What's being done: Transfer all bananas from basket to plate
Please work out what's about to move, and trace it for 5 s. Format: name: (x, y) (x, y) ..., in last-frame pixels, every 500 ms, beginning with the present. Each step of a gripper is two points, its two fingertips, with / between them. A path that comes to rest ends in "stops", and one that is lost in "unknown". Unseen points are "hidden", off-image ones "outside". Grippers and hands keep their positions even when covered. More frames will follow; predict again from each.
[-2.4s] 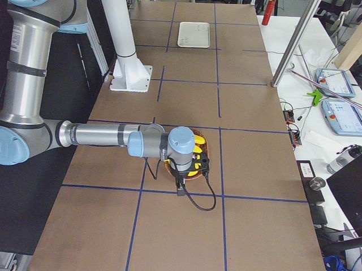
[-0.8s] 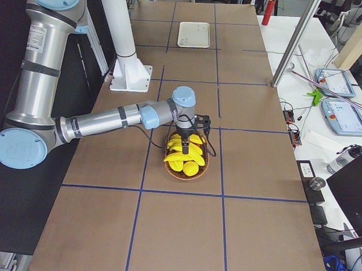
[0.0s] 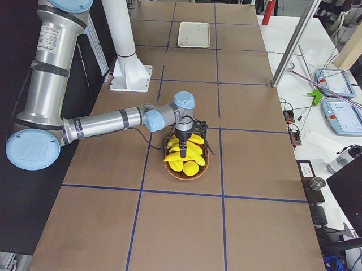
long yellow banana: (191, 154) (190, 154) (188, 155) (187, 155) (187, 155) (187, 155) (190, 150) (195, 138) (200, 126) (197, 132) (193, 141)
sharply curved yellow banana: (180, 158) (179, 159) (178, 160) (177, 162) (177, 161) (177, 161) (179, 155) (184, 143) (190, 131) (187, 139) (185, 148)
robot's right gripper: (183, 144)/(183, 157) (183, 145)/(184, 157) (185, 146)/(185, 157) (183, 148)/(184, 159) (182, 152)/(183, 162) (182, 154)/(183, 162) (185, 153)/(186, 159) (191, 143)/(192, 150) (195, 127)/(197, 133) (195, 117)/(197, 123) (189, 142)/(190, 148)

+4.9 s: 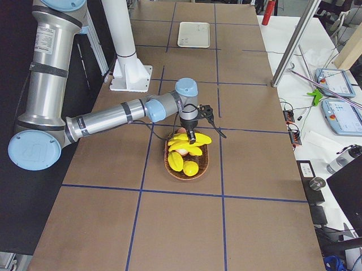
long yellow banana: (193, 138) (193, 151) (193, 155) (193, 154) (193, 153) (193, 151) (191, 146) (192, 125) (193, 102) (194, 78) (193, 66)
sharply curved yellow banana: (185, 145) (183, 156) (183, 159) stops
robot's left gripper: outside outside outside outside outside outside/(201, 0) outside/(201, 0) outside/(205, 0) (210, 4)/(207, 8) (210, 16)/(210, 20) (203, 24)/(207, 27)
robot's right gripper: (190, 135)/(192, 141) (187, 153)/(187, 160) (189, 153)/(187, 159) (188, 152)/(187, 158) (188, 151)/(187, 157) (188, 151)/(187, 157) (189, 146)/(188, 152) (193, 119)/(194, 125) (193, 94)/(194, 100) (191, 77)/(192, 82) (188, 65)/(190, 70)

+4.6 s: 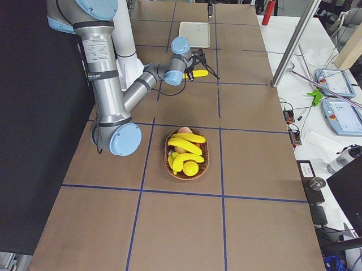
long yellow banana: (195, 74) (192, 64) (190, 55) (190, 51) (189, 49) (188, 48) (188, 48) (190, 45) (193, 42) (195, 31) (197, 23)
robot's left gripper: (209, 18)/(210, 21) (202, 26)/(206, 28) (197, 34)/(206, 34) (194, 42)/(203, 41) (192, 49)/(200, 48) (193, 51)/(199, 51) (195, 51)/(197, 51) (196, 50)/(199, 50) (199, 44)/(202, 44) (201, 32)/(204, 33) (202, 23)/(204, 24)
robot's right gripper: (190, 74)/(192, 79) (188, 63)/(190, 68) (186, 56)/(188, 61) (186, 51)/(187, 56) (184, 49)/(185, 54) (184, 48)/(185, 53) (183, 43)/(185, 54) (185, 47)/(187, 59) (189, 56)/(189, 69) (191, 73)/(190, 86) (190, 92)/(191, 105)

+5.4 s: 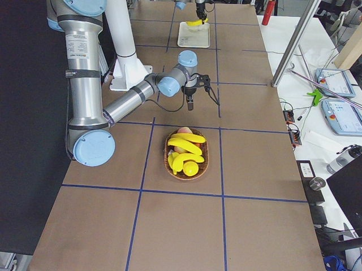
sharply curved yellow banana: (185, 159) (185, 159) (185, 159) (185, 159) (185, 159) (185, 159) (185, 159) (186, 160) (188, 161) (190, 162) (196, 146)
robot's right gripper: (189, 96)/(190, 109) (188, 97)/(190, 110) (185, 105)/(187, 118) (177, 128)/(183, 141) (174, 147)/(185, 158) (174, 153)/(186, 164) (173, 156)/(185, 166) (172, 157)/(182, 166) (174, 160)/(180, 165) (177, 162)/(182, 167) (187, 156)/(193, 162)

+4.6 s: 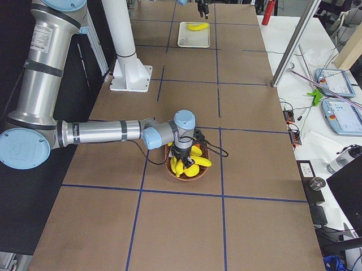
sharply curved yellow banana: (191, 163) (197, 142) (203, 121) (209, 100) (204, 86) (201, 76) (198, 68) (196, 60) (197, 57) stops
robot's left gripper: (202, 18)/(207, 20) (202, 18)/(207, 19) (203, 20)/(206, 22) (206, 25)/(208, 26) (205, 31)/(207, 31) (205, 38)/(208, 39) (205, 43)/(208, 45) (204, 47)/(206, 49) (202, 52)/(204, 54) (201, 55)/(202, 56) (201, 55)/(202, 56)
robot's right gripper: (178, 162)/(184, 167) (189, 152)/(195, 158) (199, 127)/(206, 130) (199, 103)/(205, 106) (194, 89)/(200, 91) (190, 77)/(196, 79) (188, 71)/(193, 72) (188, 65)/(193, 66) (189, 62)/(194, 62) stops

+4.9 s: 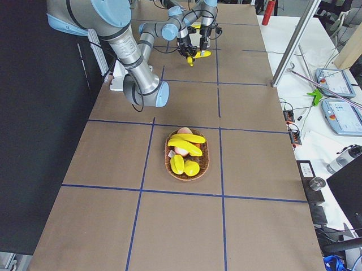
sharply curved yellow banana: (197, 56) (198, 56) (199, 54) (202, 47) (205, 40) (204, 32) (203, 24) (200, 24) (199, 29) stops
robot's left gripper: (201, 55)/(202, 56) (201, 55)/(202, 56) (201, 55)/(202, 56) (205, 50)/(206, 51) (209, 40)/(209, 41) (209, 27)/(209, 28) (208, 21)/(207, 23) (205, 22)/(204, 23) (204, 24)/(202, 26) (205, 20)/(202, 24) (206, 19)/(203, 23)
robot's right gripper: (188, 61)/(194, 61) (185, 59)/(196, 59) (184, 56)/(195, 57) (184, 56)/(195, 58) (186, 67)/(197, 71) (189, 75)/(199, 82) (187, 86)/(196, 94) (187, 87)/(195, 96) (187, 88)/(195, 97) (181, 93)/(190, 102) (174, 101)/(181, 111)

